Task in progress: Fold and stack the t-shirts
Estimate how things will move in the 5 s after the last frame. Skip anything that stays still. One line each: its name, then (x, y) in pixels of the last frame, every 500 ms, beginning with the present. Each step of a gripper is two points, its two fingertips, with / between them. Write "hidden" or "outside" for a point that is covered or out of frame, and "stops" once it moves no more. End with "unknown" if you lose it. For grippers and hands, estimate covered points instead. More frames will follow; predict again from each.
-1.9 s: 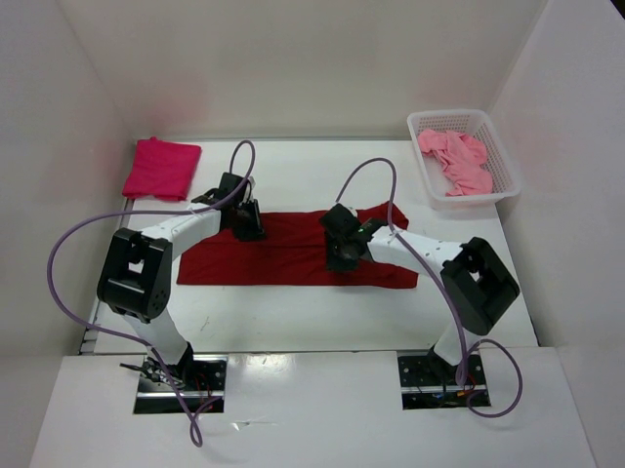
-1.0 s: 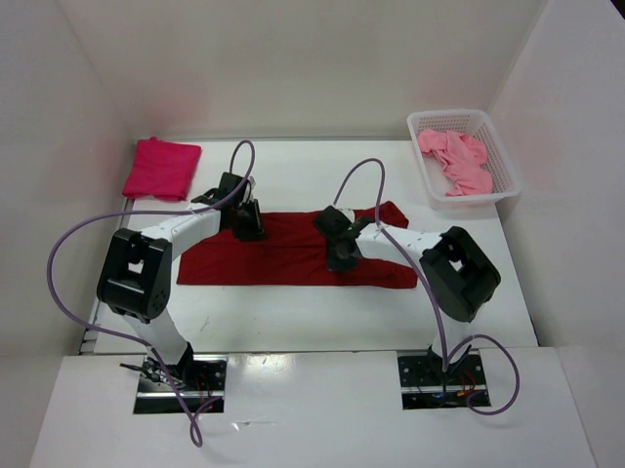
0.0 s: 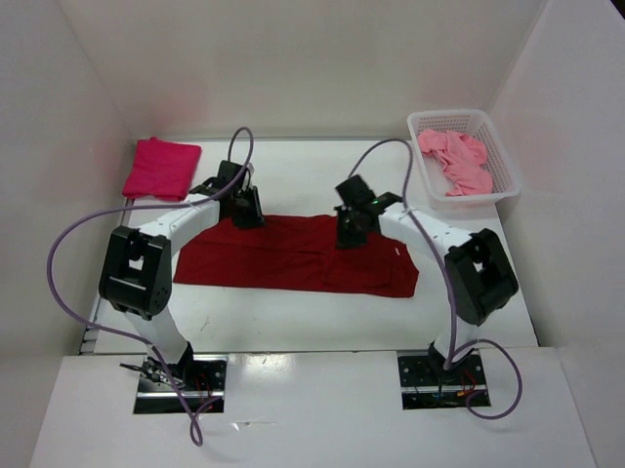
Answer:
robot's left gripper: (259, 226)/(265, 224) (246, 222)/(252, 220) (222, 219)/(227, 215) (214, 219)/(219, 215) (209, 218)/(214, 213) (214, 217)/(219, 213) (217, 216)/(222, 212) (212, 213)/(216, 209) (206, 212)/(211, 208) (255, 216)/(261, 214) (248, 227)/(254, 224)
robot's right gripper: (338, 248)/(339, 248) (379, 200)/(386, 202) (386, 208)/(386, 208) (388, 208)/(390, 209) (397, 209)/(398, 209) (381, 209)/(385, 209) (383, 218)/(387, 218) (396, 216)/(396, 216) (399, 211)/(399, 211) (389, 235)/(389, 235) (394, 225)/(394, 225)

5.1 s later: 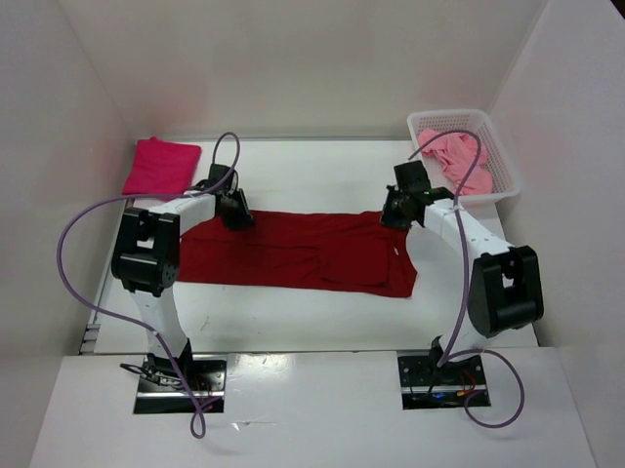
dark red t-shirt: (294, 251) (294, 251) (294, 251) (290, 244) (279, 226) (268, 208) (267, 208) (266, 208) (271, 212) (285, 224) (299, 236)
robot's left gripper: (248, 228)/(254, 225) (248, 227)/(254, 224) (245, 184)/(248, 183) (258, 207)/(258, 207) (251, 212)/(252, 212) (253, 200)/(253, 200) (212, 198)/(216, 196) (212, 198)/(216, 196) (212, 199)/(216, 196) (234, 203)/(243, 200) (264, 185)/(281, 181)
robot's right gripper: (382, 225)/(382, 225) (374, 266)/(374, 266) (368, 227)/(368, 227) (344, 229)/(344, 229) (309, 165)/(315, 167) (341, 157)/(351, 160) (244, 276)/(254, 277) (219, 270)/(224, 272) (218, 269)/(218, 269) (287, 296)/(287, 296) (330, 303)/(337, 306)

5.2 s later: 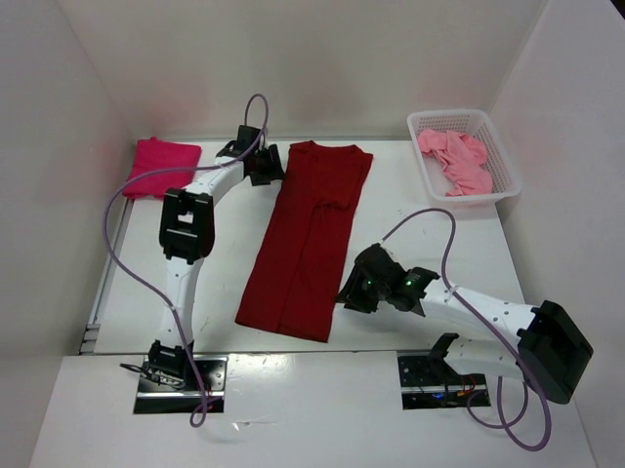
dark red t-shirt: (306, 242) (306, 242) (290, 238) stops
robot's left gripper: (271, 183)/(286, 179) (289, 173)/(289, 173) (251, 178)/(251, 178) (233, 210)/(247, 203) (239, 297)/(253, 289) (241, 324)/(251, 315) (237, 329)/(248, 320) (237, 335)/(245, 327) (241, 334)/(251, 323) (238, 321)/(246, 314) (235, 328)/(244, 321)
robot's right gripper: (336, 300)/(344, 304) (339, 295)/(347, 300) (336, 284)/(346, 288) (335, 298)/(346, 302) (331, 310)/(342, 313) (330, 318)/(340, 321) stops

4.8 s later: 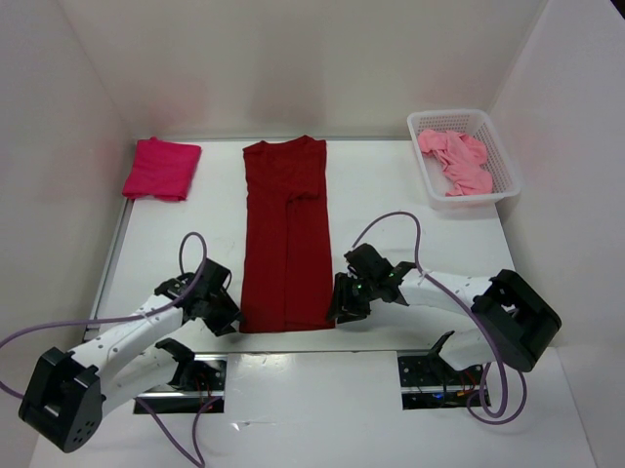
dark red t-shirt: (287, 238) (287, 238) (287, 238) (287, 242) (286, 213) (287, 203) stops
robot's left gripper: (235, 329)/(244, 321) (239, 324)/(246, 318) (244, 324)/(245, 324) (245, 327)/(245, 327) (238, 253)/(238, 253) (241, 203)/(241, 203) (238, 210)/(245, 205) (255, 203)/(257, 202) (270, 250)/(272, 248) (268, 254)/(271, 251) (254, 245)/(261, 239)
robot's right gripper: (327, 319)/(336, 321) (327, 318)/(336, 320) (330, 322)/(338, 324) (336, 322)/(336, 322) (339, 245)/(339, 245) (333, 200)/(333, 200) (330, 195)/(330, 195) (322, 183)/(322, 183) (273, 218)/(273, 218) (268, 200)/(268, 200) (299, 181)/(299, 181)

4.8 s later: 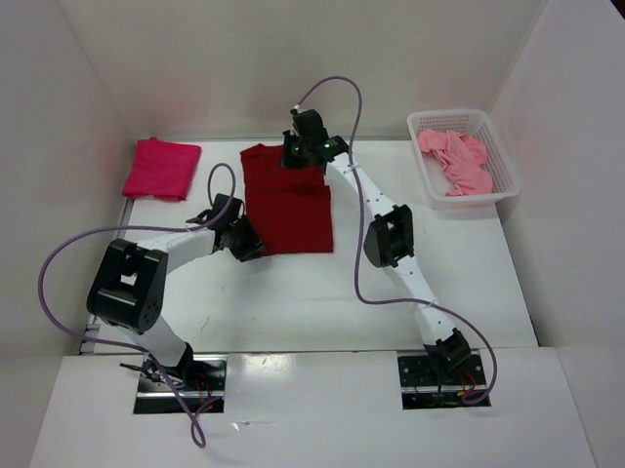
dark red t-shirt: (287, 199) (287, 199) (287, 199) (287, 200) (286, 212) (289, 213) (291, 204) (290, 195) (290, 195) (289, 202) (288, 204)
robot's left gripper: (260, 254)/(267, 249) (234, 256)/(245, 247) (240, 257)/(250, 246) (250, 250)/(252, 248) (248, 256)/(248, 256) (239, 244)/(239, 244) (245, 190)/(245, 190) (229, 176)/(245, 163) (268, 195)/(278, 186) (270, 218)/(279, 208) (242, 221)/(258, 206)
robot's right gripper: (278, 167)/(278, 167) (321, 214)/(321, 214) (330, 246)/(341, 252) (327, 245)/(331, 247) (326, 257)/(326, 257) (337, 237)/(337, 237) (329, 178)/(329, 178) (322, 152)/(327, 155) (311, 187)/(311, 187) (308, 216)/(308, 216) (311, 211)/(312, 212)

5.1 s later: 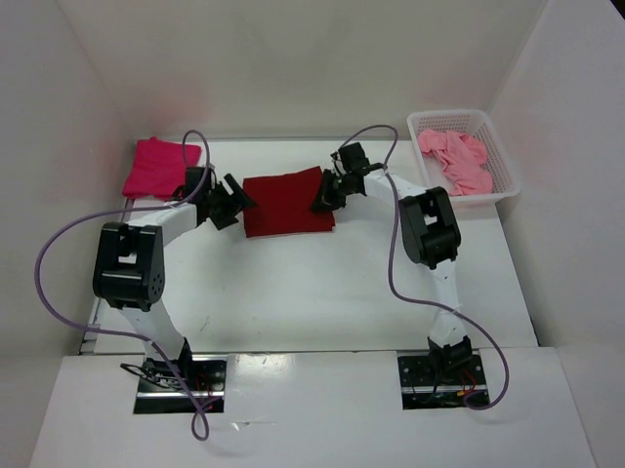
dark red t-shirt: (288, 204) (272, 182) (255, 161) (219, 136) (168, 165) (157, 172) stops
robot's left gripper: (239, 219)/(256, 205) (243, 210)/(255, 199) (276, 196)/(276, 196) (203, 121)/(203, 121) (140, 194)/(152, 169) (191, 205)/(208, 185) (269, 268)/(289, 253) (267, 249)/(283, 236) (270, 235)/(277, 231) (259, 233)/(269, 228) (255, 234)/(265, 228)
robot's right gripper: (311, 209)/(313, 210) (325, 183)/(331, 185) (343, 195)/(349, 197) (353, 201)/(359, 204) (350, 209)/(358, 212) (329, 251)/(330, 252) (310, 238)/(311, 238) (374, 137)/(377, 139) (443, 150)/(460, 161) (448, 153)/(452, 156) (452, 149)/(452, 149)

